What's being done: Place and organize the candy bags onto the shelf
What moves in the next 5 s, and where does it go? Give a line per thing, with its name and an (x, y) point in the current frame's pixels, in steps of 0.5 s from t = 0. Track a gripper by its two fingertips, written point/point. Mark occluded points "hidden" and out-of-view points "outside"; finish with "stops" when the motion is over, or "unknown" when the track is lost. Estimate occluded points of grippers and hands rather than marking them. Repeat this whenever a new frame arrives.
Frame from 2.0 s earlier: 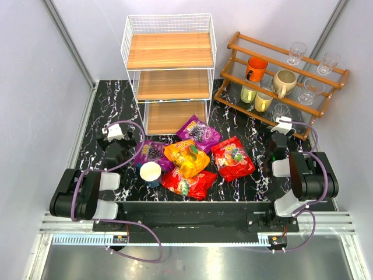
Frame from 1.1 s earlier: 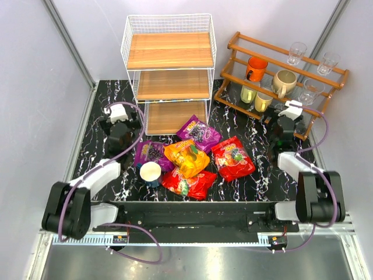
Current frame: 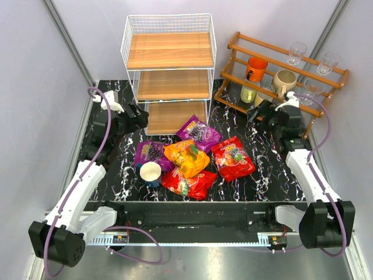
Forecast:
purple candy bag: (198, 134) (198, 134) (198, 134) (198, 134) (204, 133) (227, 146) (226, 151) (212, 153) stops
robot's left gripper: (128, 118)/(146, 113) (132, 125)/(150, 123) (132, 131)/(150, 128) (132, 132)/(150, 130) (133, 134)/(151, 132) (134, 136)/(151, 133) (134, 137)/(151, 135) (133, 142)/(150, 139) (133, 143)/(150, 140) stops
robot's right gripper: (247, 113)/(262, 120) (217, 134)/(232, 136) (209, 135)/(222, 133) (210, 132)/(210, 132) (213, 131)/(213, 131) (233, 141)/(233, 141) (223, 147)/(223, 147) (182, 164)/(193, 156) (207, 147)/(224, 146) (200, 150)/(215, 147) (189, 157)/(202, 151)

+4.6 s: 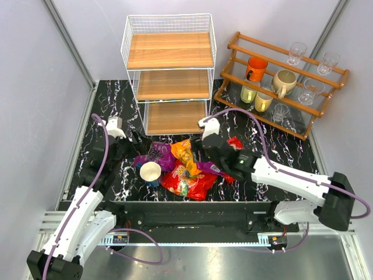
purple candy bag: (209, 155) (211, 153) (210, 152) (198, 154) (214, 157) (217, 159) stops
yellow-orange candy bag: (192, 156) (192, 156) (192, 156) (191, 156) (193, 149) stops
robot's left gripper: (134, 143)/(151, 140) (135, 144)/(152, 141) (136, 144)/(153, 141) (136, 144)/(152, 141) (138, 145)/(154, 141) (141, 144)/(156, 141) (170, 144)/(187, 149) (185, 156)/(203, 162) (191, 163)/(208, 169) (190, 169)/(207, 174) (192, 167)/(208, 173)
robot's right gripper: (192, 150)/(206, 145) (190, 158)/(203, 152) (207, 153)/(207, 153) (191, 150)/(191, 150) (225, 157)/(225, 157) (225, 162)/(238, 165) (229, 165)/(232, 166) (231, 164)/(231, 164) (228, 164)/(233, 166) (231, 165)/(237, 167) (230, 168)/(236, 171)

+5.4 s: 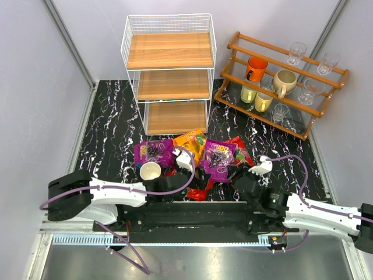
purple candy bag: (217, 160) (217, 160) (220, 160) (220, 160) (221, 162) (221, 163) (215, 105) (196, 60) (165, 37) (158, 36) (154, 41)
robot's left gripper: (194, 168)/(210, 173) (199, 171)/(211, 177) (207, 171)/(207, 171) (204, 165)/(217, 172) (204, 168)/(216, 173) (211, 170)/(211, 170) (211, 116)/(211, 116) (179, 68)/(179, 68) (151, 44)/(151, 44) (145, 41)/(145, 41) (114, 19)/(134, 21)
robot's right gripper: (228, 167)/(235, 169) (223, 170)/(228, 172) (228, 165)/(228, 165) (228, 168)/(228, 168) (229, 170)/(229, 170) (229, 169)/(229, 169) (228, 116)/(228, 116) (203, 65)/(203, 65) (173, 40)/(173, 40) (166, 42)/(166, 42) (163, 42)/(163, 42)

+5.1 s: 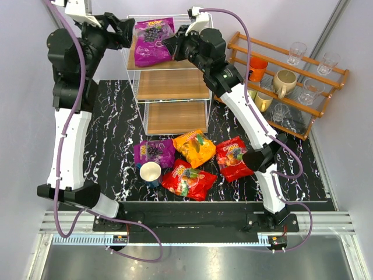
purple candy bag: (154, 153) (154, 153) (154, 153) (154, 153) (154, 153) (154, 153) (154, 153) (160, 153) (180, 144) (193, 156) (198, 162)
robot's left gripper: (110, 15)/(131, 17) (106, 14)/(127, 17) (101, 22)/(123, 24) (96, 38)/(118, 41) (110, 88)/(129, 89) (111, 92)/(130, 93) (112, 94)/(131, 95) (112, 96)/(131, 97) (112, 97)/(131, 98) (117, 98)/(134, 99) (122, 101)/(139, 102)
robot's right gripper: (163, 42)/(163, 42) (160, 40)/(160, 40) (155, 40)/(168, 38) (179, 36)/(198, 30) (185, 139)/(198, 131) (163, 155)/(176, 149) (160, 156)/(171, 153) (168, 152)/(168, 152) (185, 133)/(185, 133) (213, 166)/(213, 166) (203, 171)/(214, 169)

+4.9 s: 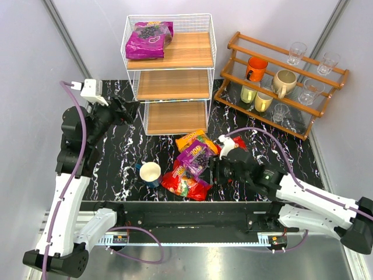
purple candy bag: (197, 162) (201, 162) (200, 162) (200, 162) (200, 163) (207, 164) (202, 128) (188, 88) (180, 58) (181, 48) (184, 38)
robot's left gripper: (122, 100)/(138, 101) (124, 102)/(139, 104) (124, 105)/(140, 106) (126, 105)/(141, 106) (127, 107)/(142, 108) stops
robot's right gripper: (200, 176)/(208, 174) (218, 155)/(232, 155) (209, 160)/(220, 157) (209, 160)/(220, 158) (211, 160)/(213, 160) (217, 161)/(217, 161) (211, 127)/(211, 127) (196, 81)/(196, 81) (187, 38)/(187, 38) (186, 22)/(186, 22) (191, 20)/(191, 20)

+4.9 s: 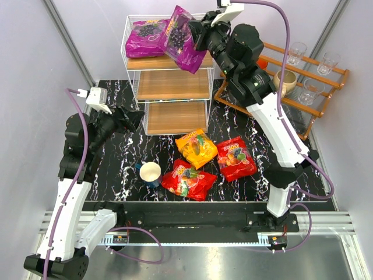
purple candy bag: (182, 40) (195, 26) (183, 26) (182, 27) (183, 29) (190, 39) stops
robot's right gripper: (190, 21)/(190, 21) (205, 4)/(205, 4) (191, 5)/(191, 5) (185, 10)/(185, 10) (178, 13)/(180, 14) (195, 8)/(211, 12) (198, 4)/(204, 3) (189, 23)/(191, 23) (182, 9)/(192, 6) (213, 79)/(226, 72) (207, 151)/(222, 145)

